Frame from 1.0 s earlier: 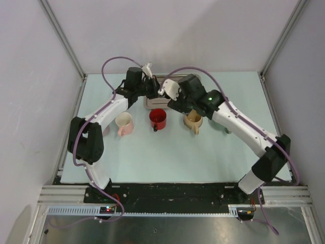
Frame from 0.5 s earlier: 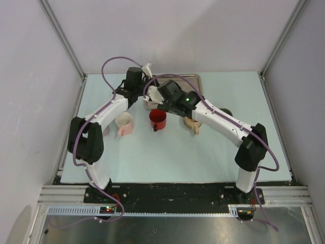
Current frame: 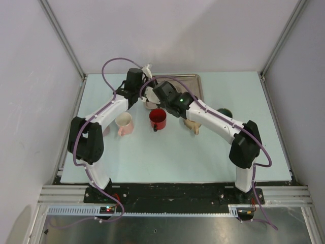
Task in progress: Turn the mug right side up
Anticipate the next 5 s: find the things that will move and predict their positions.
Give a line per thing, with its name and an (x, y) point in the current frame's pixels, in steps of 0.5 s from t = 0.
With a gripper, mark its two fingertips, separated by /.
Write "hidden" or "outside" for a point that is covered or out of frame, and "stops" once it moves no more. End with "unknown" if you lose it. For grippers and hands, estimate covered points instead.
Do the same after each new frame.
small dark metallic mug: hidden hidden hidden hidden hidden (256, 103) (255, 112) (252, 116) (250, 118) stops
robot's left gripper: (167, 95)/(167, 95) (167, 95)/(167, 95) (162, 93)/(170, 91) (155, 89)/(167, 86) (139, 81)/(151, 78) (110, 88)/(123, 86) (99, 102)/(113, 101) (94, 105)/(108, 104) stops
robot's right gripper: (175, 100)/(177, 96) (176, 96)/(176, 95) (175, 96)/(175, 96) (180, 92)/(180, 92) (225, 87)/(225, 87) (258, 109)/(258, 109) (256, 120)/(256, 120) (254, 122)/(254, 122) (253, 125)/(253, 125) (249, 125)/(257, 126) (249, 121)/(266, 121)

